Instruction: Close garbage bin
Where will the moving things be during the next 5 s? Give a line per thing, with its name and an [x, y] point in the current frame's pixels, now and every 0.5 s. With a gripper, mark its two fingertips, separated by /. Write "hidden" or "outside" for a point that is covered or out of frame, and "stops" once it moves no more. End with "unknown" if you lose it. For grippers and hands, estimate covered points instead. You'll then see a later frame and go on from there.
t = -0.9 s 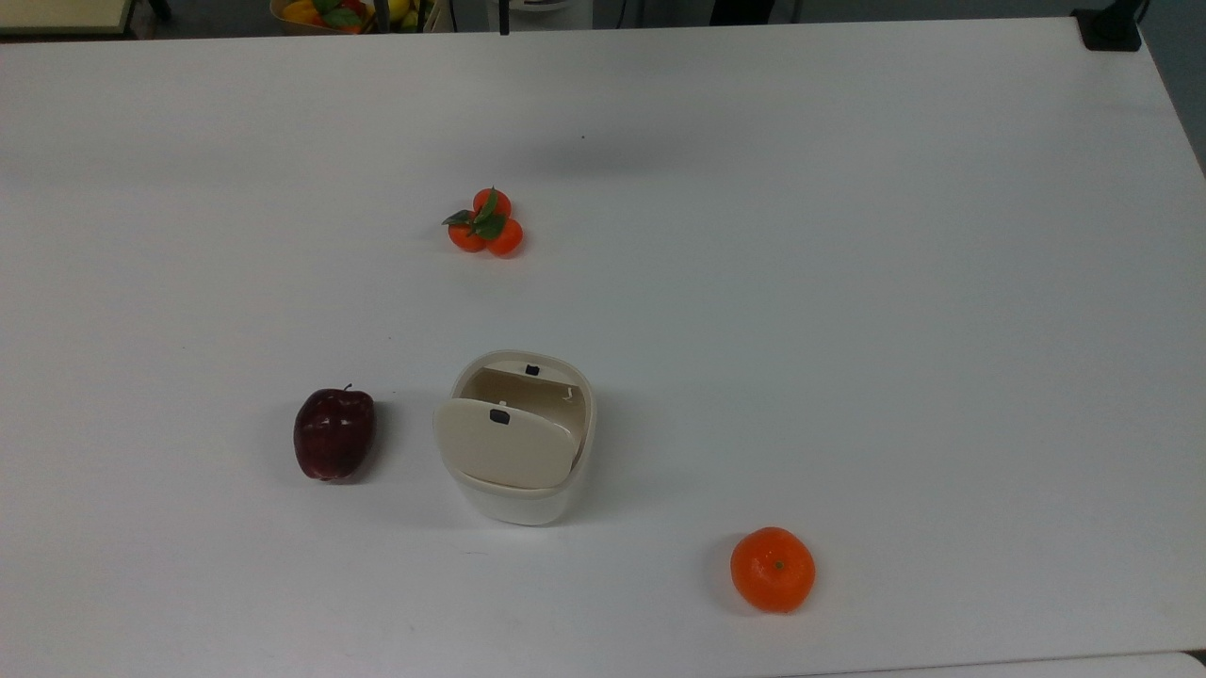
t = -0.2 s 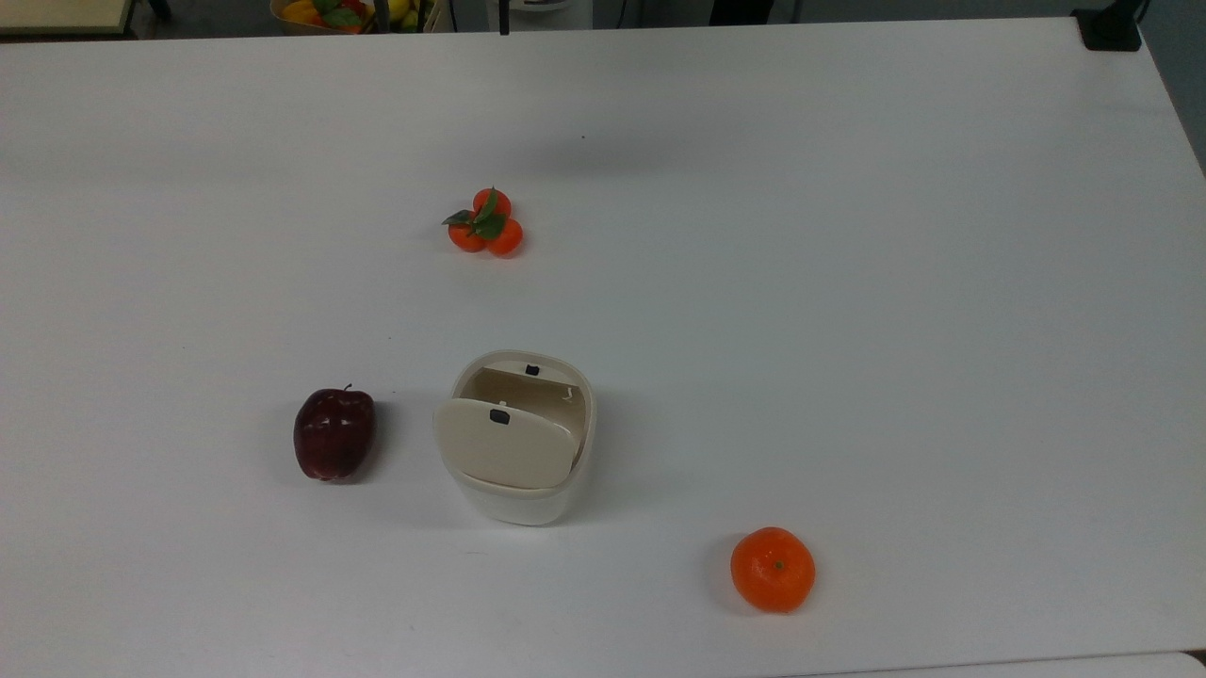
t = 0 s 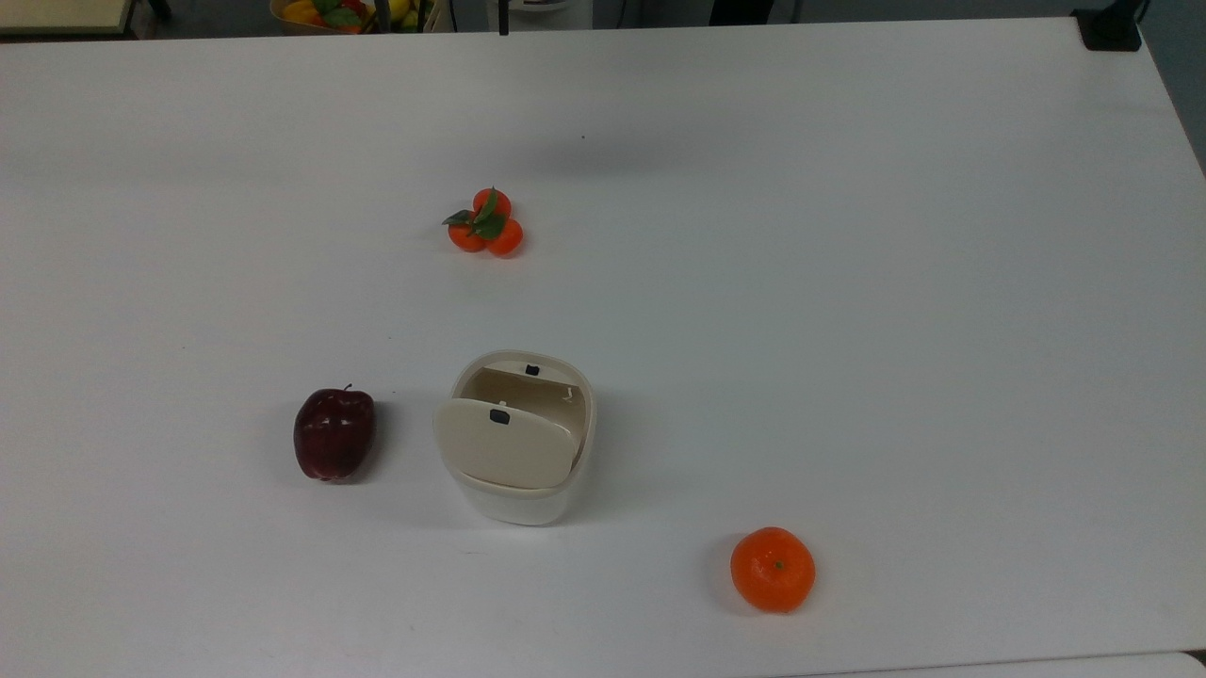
beige bin lid: [505, 443] [505, 443] [505, 443] [505, 443] [505, 443] [505, 443] [505, 443] [510, 428] [517, 420] stops
gripper: [392, 27]/[499, 30] [436, 40]/[460, 41] [447, 52]/[448, 52] [437, 190]/[438, 190] [435, 329]/[437, 329] [449, 416]/[450, 416] [459, 436]/[460, 436] [471, 400]/[472, 400] [521, 366]/[522, 366] [525, 375]/[526, 375] [525, 376]/[526, 376]

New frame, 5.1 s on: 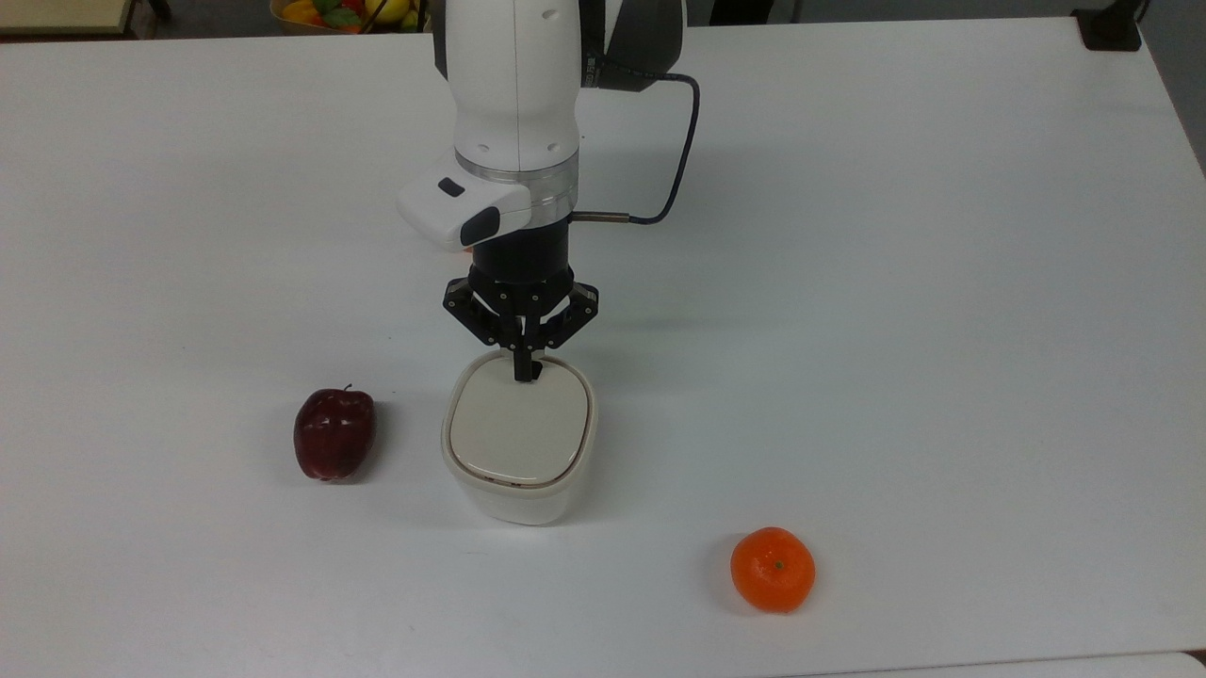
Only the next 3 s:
gripper: [525, 377]/[526, 377] [525, 377]/[526, 377] [526, 378]/[526, 378] [525, 378]/[526, 378] [511, 274]/[512, 275] [497, 127]/[499, 127] [471, 34]/[502, 37]

